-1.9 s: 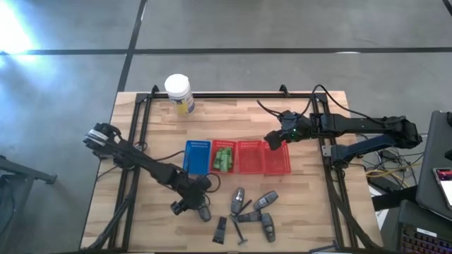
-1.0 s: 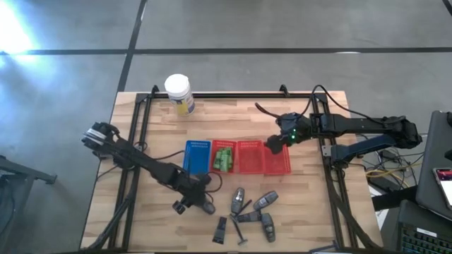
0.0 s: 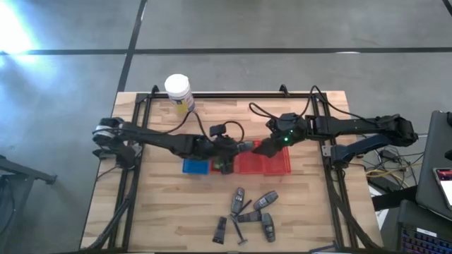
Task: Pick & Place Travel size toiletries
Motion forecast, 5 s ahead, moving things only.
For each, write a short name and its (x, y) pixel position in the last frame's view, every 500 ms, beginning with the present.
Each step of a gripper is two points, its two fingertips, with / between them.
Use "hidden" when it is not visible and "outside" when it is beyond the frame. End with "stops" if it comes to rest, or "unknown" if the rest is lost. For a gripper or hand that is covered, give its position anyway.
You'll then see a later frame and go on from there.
gray deodorant bottle: (242, 147) (244, 147) (245, 147) (252, 149) (276, 154) (277, 157) (276, 158) stops
robot's left gripper: (236, 142)/(238, 151) (243, 141)/(245, 150) (243, 142)/(245, 151) (242, 142)/(244, 154) (232, 142)/(236, 156) (229, 143)/(233, 156) (227, 143)/(232, 156) (226, 147)/(229, 160) (226, 146)/(228, 160) (226, 153)/(225, 167) (222, 154)/(223, 168)
robot's right gripper: (252, 152)/(259, 147) (248, 150)/(254, 147) (247, 149)/(252, 146) (250, 150)/(254, 148) (278, 157)/(283, 154) (275, 158)/(281, 155) (268, 155)/(277, 149) (269, 146)/(280, 140) (278, 187)/(290, 182) (272, 215)/(286, 211) (270, 241)/(282, 231)

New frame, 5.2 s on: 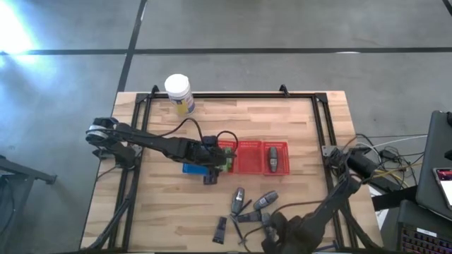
gray deodorant bottle: (268, 227) (268, 227) (268, 227) (266, 220) (270, 200) (286, 159) (284, 153) (282, 158) stops
robot's left gripper: (223, 156)/(223, 169) (222, 161)/(220, 174) (219, 162)/(217, 176) (213, 149)/(213, 164) (206, 140)/(208, 155) (205, 143)/(207, 158) (203, 137)/(205, 153) (200, 130)/(206, 145) (199, 133)/(205, 147) stops
robot's right gripper: (268, 243)/(281, 233) (264, 239)/(278, 232) (258, 231)/(272, 223) (263, 231)/(274, 223) (267, 222)/(275, 218) (275, 168)/(284, 168) (275, 159)/(284, 158) (274, 160)/(286, 158) (277, 197)/(274, 181) (273, 205)/(266, 191) (273, 206)/(269, 197)

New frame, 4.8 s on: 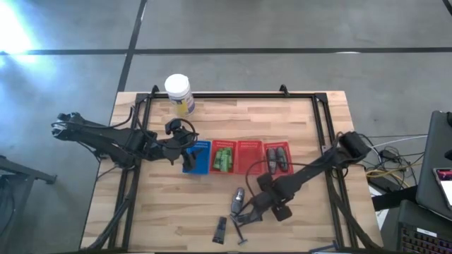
gray deodorant bottle: hidden (268, 198) (282, 156) (280, 157) hidden (280, 159) stops
gray deodorant bottle: (238, 200) (238, 200) (238, 200) (238, 200) (238, 200) (238, 200) (238, 200) (238, 201) (248, 190) (263, 171) (273, 158)
robot's left gripper: (199, 134)/(204, 148) (199, 134)/(204, 148) (199, 134)/(204, 148) (199, 134)/(204, 148) (198, 134)/(203, 148) (187, 143)/(189, 157) (179, 140)/(181, 154) (179, 138)/(181, 153) stops
robot's right gripper: (272, 206)/(266, 194) (275, 203)/(273, 194) (274, 164)/(283, 163) (276, 161)/(288, 161) (253, 180)/(266, 177) (230, 198)/(243, 196) (229, 201)/(245, 201) (229, 203)/(244, 202) (236, 200)/(245, 198) (266, 166)/(276, 164) (270, 160)/(281, 157)

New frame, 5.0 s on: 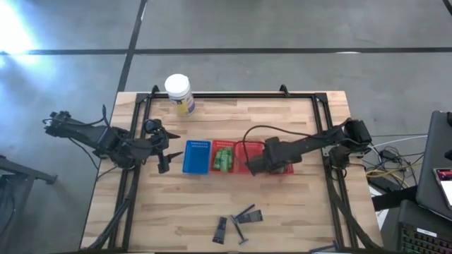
dark toiletry tube: (249, 217) (249, 217) (249, 217) hidden hidden hidden hidden (254, 157) (253, 154) (250, 156) (249, 157)
robot's right gripper: (270, 160)/(281, 157) (264, 162)/(279, 158) (245, 202)/(254, 189) (249, 230)/(252, 215) (244, 228)/(245, 215) (244, 227)/(245, 218) (248, 221)/(249, 216) (248, 171)/(253, 168) (245, 146)/(250, 145) (246, 147)/(254, 147) (233, 176)/(239, 165)

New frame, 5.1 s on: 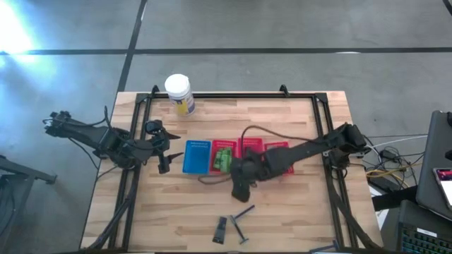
dark toiletry tube: (220, 230) (220, 230) (220, 230) (220, 230) (219, 230) (218, 230) (216, 230) (218, 206) (220, 176) (222, 147) (227, 146)
robot's left gripper: (181, 138)/(184, 152) (185, 159)/(187, 171) (201, 185)/(205, 195) (209, 203)/(218, 213) (216, 212)/(226, 220) (220, 218)/(229, 225) (220, 217)/(226, 223) (221, 206)/(225, 210) (214, 150)/(219, 152) (215, 135)/(220, 136) (222, 132)/(228, 134)
robot's right gripper: (234, 183)/(238, 172) (256, 175)/(264, 169) (283, 180)/(294, 175) (290, 185)/(302, 177) (290, 187)/(303, 177) (291, 187)/(303, 177) (291, 187)/(303, 177) (285, 193)/(296, 182) (267, 184)/(275, 173) (249, 168)/(259, 155) (242, 166)/(249, 152)

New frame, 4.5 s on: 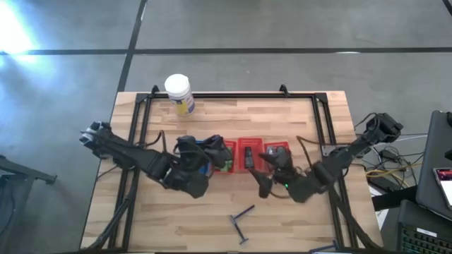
dark toiletry tube: (222, 147) (227, 146) (232, 145) (234, 146) (233, 146) (233, 145) (237, 146) (245, 148) (252, 151) (254, 155) (254, 156)
robot's left gripper: (215, 135)/(220, 136) (222, 132)/(228, 134) (227, 130)/(232, 133) (228, 132)/(234, 135) (229, 132)/(235, 135) (229, 131)/(235, 134) (228, 131)/(235, 135) (212, 137)/(223, 144) (204, 142)/(215, 149) (204, 142)/(215, 149) (209, 155)/(214, 168)
robot's right gripper: (249, 168)/(259, 155) (242, 166)/(249, 152) (237, 161)/(243, 149) (233, 158)/(238, 148) (230, 157)/(233, 150) (232, 155)/(233, 153) (236, 154)/(236, 154) (248, 156)/(248, 156) (253, 160)/(253, 160) (251, 159)/(254, 159) (253, 180)/(259, 173)

